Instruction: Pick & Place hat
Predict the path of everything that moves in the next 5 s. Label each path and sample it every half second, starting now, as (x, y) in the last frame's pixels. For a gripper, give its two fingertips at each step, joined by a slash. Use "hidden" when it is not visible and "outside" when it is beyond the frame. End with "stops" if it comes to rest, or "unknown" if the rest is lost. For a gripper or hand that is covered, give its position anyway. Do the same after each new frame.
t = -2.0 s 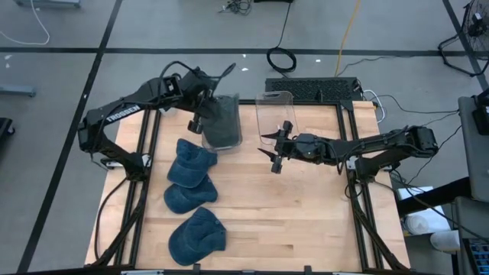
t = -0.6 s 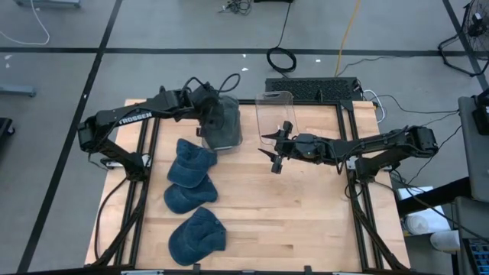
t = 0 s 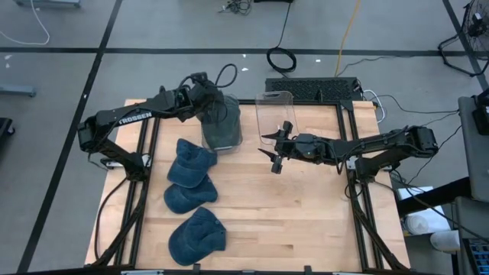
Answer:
robot's left gripper: (213, 90)/(214, 94) (224, 108)/(225, 113) (222, 120)/(222, 120) (220, 124)/(220, 125) (223, 115)/(224, 118) (222, 106)/(223, 108) (213, 99)/(214, 101) (201, 104)/(202, 105) (201, 106)/(201, 108) (200, 112)/(201, 115) (189, 114)/(190, 116)
robot's right gripper: (259, 147)/(262, 136) (259, 147)/(262, 136) (258, 147)/(262, 136) (259, 147)/(262, 136) (259, 146)/(262, 135) (259, 145)/(262, 135) (259, 146)/(262, 136) (259, 148)/(262, 137) (260, 148)/(263, 137) (264, 146)/(267, 135) (272, 143)/(276, 132)

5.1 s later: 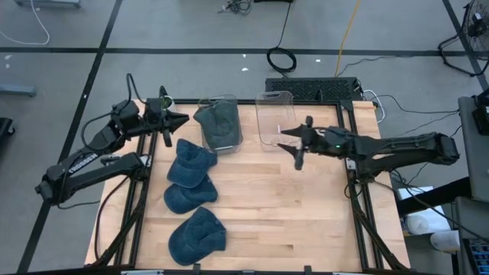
robot's left gripper: (189, 116)/(189, 118) (188, 117)/(189, 119) (188, 117)/(189, 120) (190, 122)/(190, 124) (191, 138)/(190, 140) (195, 151)/(194, 153) (200, 163)/(200, 164) (195, 166)/(196, 167) (182, 164)/(188, 170) stops
robot's right gripper: (277, 143)/(281, 132) (295, 144)/(298, 134) (300, 143)/(302, 133) (300, 143)/(302, 133) (302, 162)/(300, 151) (300, 166)/(297, 155) stops

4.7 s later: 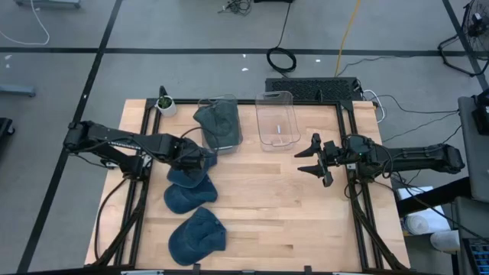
blue cap: (191, 163) (191, 163) (191, 163) (190, 163) (188, 164) (187, 163) (186, 162) (186, 160) (185, 159) (193, 158) (211, 154)
robot's left gripper: (181, 163)/(189, 169) (180, 167)/(191, 172) (182, 159)/(191, 167) (186, 157)/(192, 167) (180, 163)/(190, 167) (180, 160)/(191, 164) (183, 160)/(188, 162) (188, 161)/(188, 161) (184, 156)/(184, 156) (194, 155)/(194, 155) (216, 158)/(216, 158)
robot's right gripper: (297, 167)/(295, 156) (297, 167)/(295, 156) (294, 168)/(291, 158) (294, 168)/(291, 157) (294, 168)/(291, 157) (294, 168)/(291, 157) (294, 168)/(291, 157) (294, 168)/(291, 157) (294, 168)/(291, 157) (294, 168)/(291, 157) (288, 161)/(287, 151)

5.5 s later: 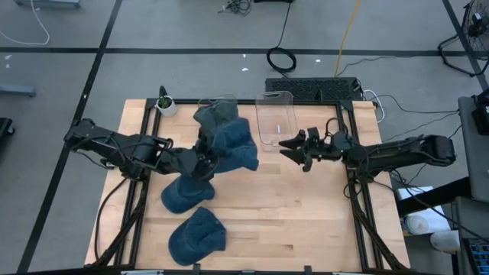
blue cap: (232, 146) (238, 141) (241, 144) (240, 143) (241, 145) (241, 148) (241, 151) (244, 154) (247, 154) (262, 153) (279, 103)
robot's left gripper: (227, 152)/(227, 153) (232, 146)/(232, 146) (234, 149)/(234, 149) (233, 150)/(233, 150) (232, 152)/(232, 152) (233, 154)/(233, 154) (240, 158)/(240, 158) stops
robot's right gripper: (279, 150)/(279, 143) (269, 145)/(266, 140) (258, 142)/(254, 137) (259, 148)/(253, 142) (262, 144)/(257, 138) (255, 140)/(252, 136) (252, 143)/(252, 141) (254, 146)/(256, 144) (254, 157)/(254, 156) (266, 140)/(266, 140) (283, 88)/(283, 88)

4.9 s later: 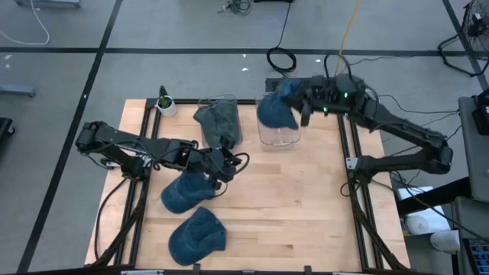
blue cap: (279, 106) (281, 92) (282, 115) (282, 124) (279, 124) stops
robot's left gripper: (242, 160)/(241, 162) (234, 136)/(233, 139) (237, 132)/(237, 135) stops
robot's right gripper: (281, 99)/(281, 99) (277, 86)/(277, 86) (278, 119)/(278, 119) (279, 129)/(279, 129) (276, 129)/(276, 129) (273, 126)/(273, 125) (269, 133)/(268, 126) (271, 127)/(272, 115) (279, 133)/(281, 122) (303, 118)/(303, 118) (291, 113)/(291, 113)

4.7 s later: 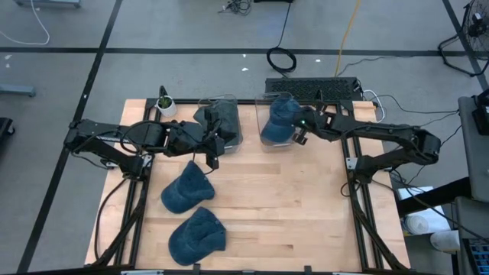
robot's right gripper: (301, 118)/(301, 118) (285, 116)/(285, 116) (285, 111)/(285, 111) (280, 128)/(280, 128) (282, 127)/(282, 127) (269, 126)/(269, 126) (286, 156)/(286, 156) (291, 163)/(291, 163) (292, 166)/(292, 166) (295, 175)/(295, 175) (297, 176)/(297, 176)

